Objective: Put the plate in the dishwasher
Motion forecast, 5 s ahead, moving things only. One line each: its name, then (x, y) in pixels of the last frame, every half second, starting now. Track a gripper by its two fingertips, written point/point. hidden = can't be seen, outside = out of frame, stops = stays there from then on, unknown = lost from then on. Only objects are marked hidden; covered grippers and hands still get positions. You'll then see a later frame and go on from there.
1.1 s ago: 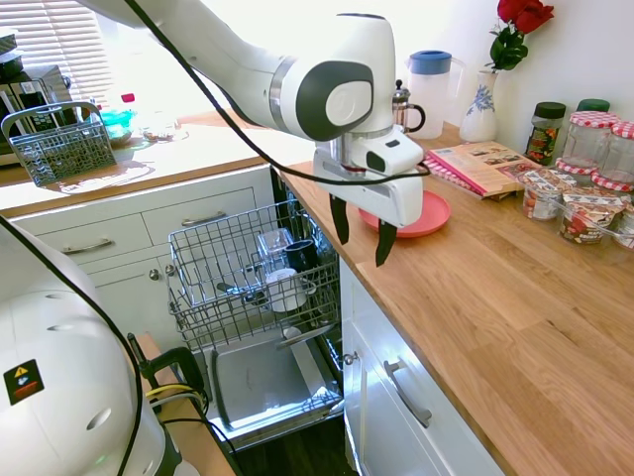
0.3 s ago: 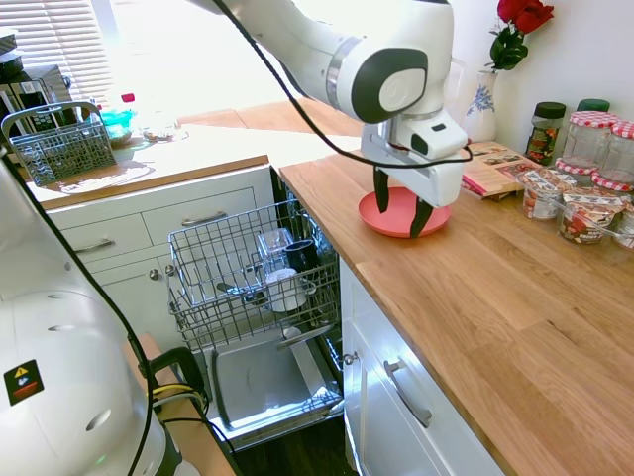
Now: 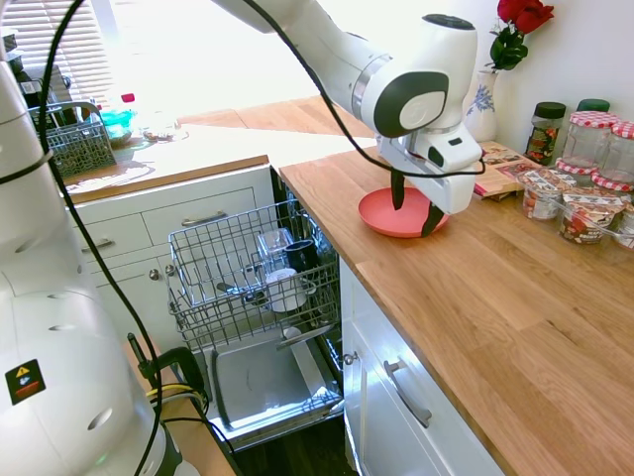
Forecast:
red plate: (404, 212) (404, 212) (402, 210) (397, 207) (392, 203) (380, 191) (343, 142) (291, 127) (222, 177) (232, 219) (227, 251)
robot gripper: (397, 209)/(423, 237) (406, 213)/(429, 241) (405, 210)/(427, 237) (406, 212)/(421, 232) (407, 213)/(416, 228) (402, 201)/(405, 210) (371, 135)/(374, 141) (317, 103)/(322, 107) (232, 144)/(239, 146) (231, 189)/(237, 187) (227, 223)/(234, 222)

